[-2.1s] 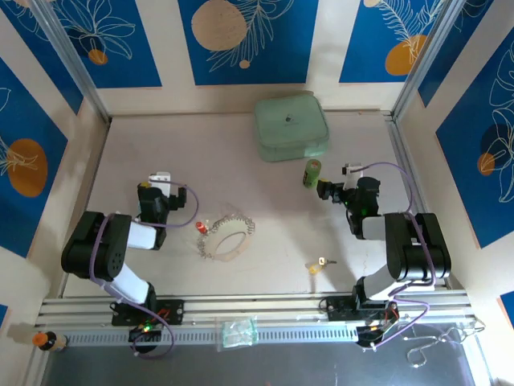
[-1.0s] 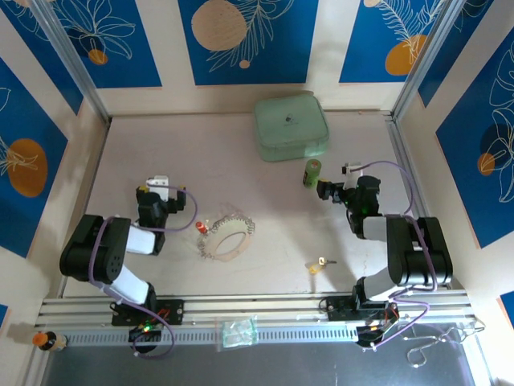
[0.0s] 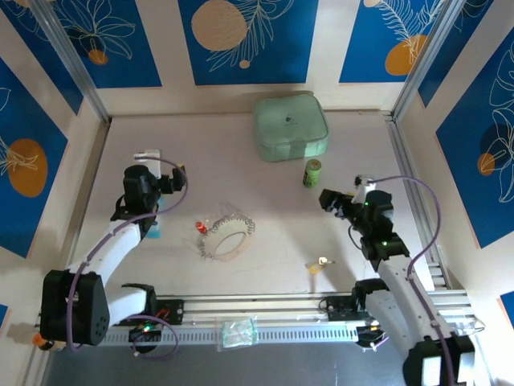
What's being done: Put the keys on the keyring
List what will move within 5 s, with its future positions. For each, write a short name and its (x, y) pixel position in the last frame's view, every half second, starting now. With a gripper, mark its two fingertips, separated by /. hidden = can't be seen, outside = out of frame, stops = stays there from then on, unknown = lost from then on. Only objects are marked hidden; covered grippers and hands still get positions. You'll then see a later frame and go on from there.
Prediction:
large metal keyring with clips: (227, 236) (227, 236) (227, 236) (227, 236) (227, 237) (228, 238) (236, 238) (249, 236) stops
robot's left gripper: (148, 167)/(177, 167) (167, 188)/(192, 186) (178, 204)/(200, 202) (182, 206)/(203, 204) (182, 202)/(203, 200) (181, 199)/(203, 197) (181, 195)/(203, 194) (181, 194)/(202, 193) (181, 196)/(202, 194) (179, 195)/(201, 193) (176, 196)/(198, 194)
robot's right gripper: (326, 190)/(347, 194) (259, 224)/(278, 215) (240, 217)/(255, 213) (248, 229)/(261, 229) (250, 231)/(260, 232) (250, 228)/(255, 229) (263, 221)/(263, 221) (261, 227)/(272, 227) (240, 255)/(251, 254) (233, 253)/(243, 250) (243, 246)/(245, 238)

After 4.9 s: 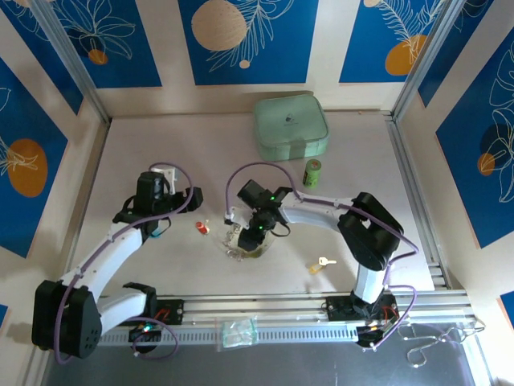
large metal keyring with clips: (248, 236) (248, 236) (248, 236) (247, 238) (246, 240) (245, 232) (244, 224) (243, 224) (240, 228) stops
robot's left gripper: (177, 196)/(199, 193) (172, 196)/(195, 194) (172, 196)/(195, 194) (172, 197)/(195, 194) (172, 197)/(195, 194) (172, 197)/(195, 194) (177, 187)/(198, 193) (208, 199)/(214, 210) (227, 211)/(229, 219) (229, 217)/(229, 217) (229, 217)/(229, 217)
robot's right gripper: (243, 247)/(246, 239) (239, 252)/(237, 243) (237, 254)/(234, 247) (240, 258)/(238, 254) (238, 260)/(237, 256) (236, 258)/(235, 256) (237, 235)/(237, 235) (239, 217)/(239, 216) (233, 215)/(233, 215) (232, 217)/(232, 216) (244, 222)/(244, 213)

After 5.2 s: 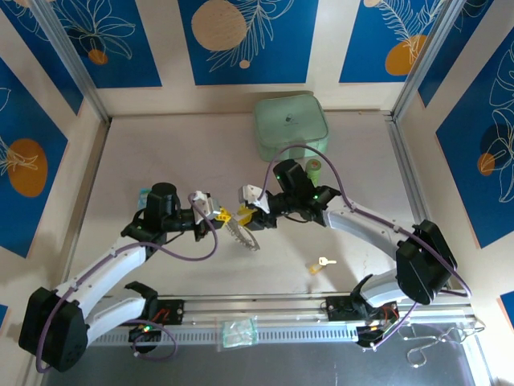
large metal keyring with clips: (240, 230) (234, 217) (227, 207) (221, 215) (218, 219) (227, 221) (230, 224) (232, 221) (239, 222) (245, 225) (251, 227)
robot's left gripper: (230, 217)/(230, 217) (228, 206)/(228, 206) (219, 190)/(219, 190) (215, 202)/(215, 202) (219, 207)/(219, 207) (223, 213)/(223, 213) (230, 212)/(230, 212) (231, 212)/(231, 212) (230, 212)/(230, 212) (198, 190)/(217, 183) (228, 193)/(232, 208)
robot's right gripper: (240, 222)/(240, 214) (240, 216)/(240, 207) (236, 218)/(238, 212) (225, 232)/(225, 226) (228, 234)/(229, 229) (232, 229)/(233, 225) (234, 217)/(235, 213) (234, 215)/(237, 209) (232, 211)/(232, 211) (238, 210)/(238, 210) (250, 215)/(250, 215)

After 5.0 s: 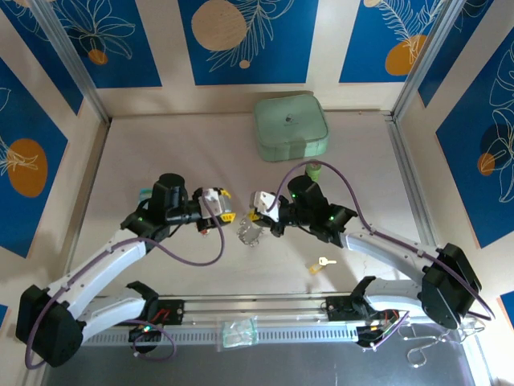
robot's left gripper: (230, 198)/(234, 213) (242, 212)/(242, 220) (244, 218)/(244, 218) (247, 221)/(247, 221) (248, 221)/(248, 221) (247, 221)/(248, 225) (246, 227)/(246, 227) (244, 223)/(244, 223) (244, 216)/(244, 216) (246, 219)/(246, 219) (247, 221)/(247, 221)
robot's right gripper: (250, 215)/(250, 215) (247, 218)/(247, 217) (253, 221)/(254, 213) (255, 224)/(257, 217) (251, 225)/(252, 219) (250, 223)/(250, 223) (249, 226)/(249, 226) (261, 227)/(263, 218) (310, 244)/(317, 246) (326, 256)/(335, 260) (323, 259)/(333, 265)

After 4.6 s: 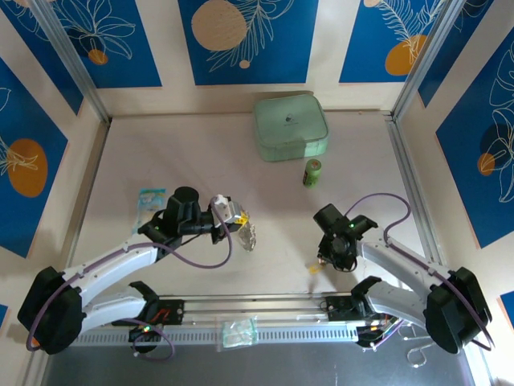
key with yellow tag: (320, 265) (320, 265) (320, 265) (315, 261) (313, 259) (313, 260) (313, 260) (310, 258) (292, 246) (268, 235) (285, 244)
robot's right gripper: (327, 257)/(335, 261) (323, 260)/(334, 266) (318, 259)/(330, 266) (304, 252)/(315, 258) (316, 255)/(325, 258) (310, 260)/(317, 260) (314, 260)/(319, 260) (317, 259)/(318, 259) (299, 233)/(300, 233) (270, 229)/(270, 229) (293, 238)/(293, 238)

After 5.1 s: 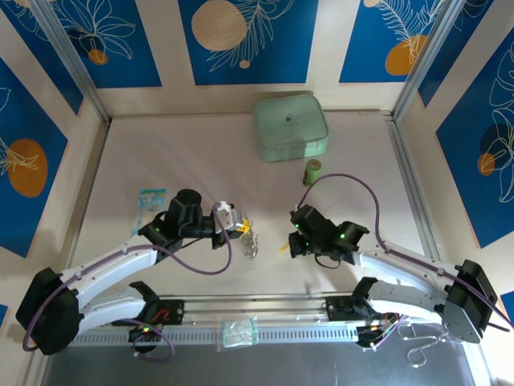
key with yellow tag: (290, 246) (293, 254) (293, 256) (292, 256) (291, 254) (277, 238) (267, 238) (262, 232) (258, 227) (257, 226) (255, 224)
robot's right gripper: (294, 241)/(295, 241) (298, 251)/(298, 251) (298, 256)/(301, 256) (299, 256)/(302, 255) (299, 254)/(299, 254) (280, 230)/(281, 230) (269, 234)/(269, 233) (261, 227)/(262, 227) (258, 224)/(258, 224) stops

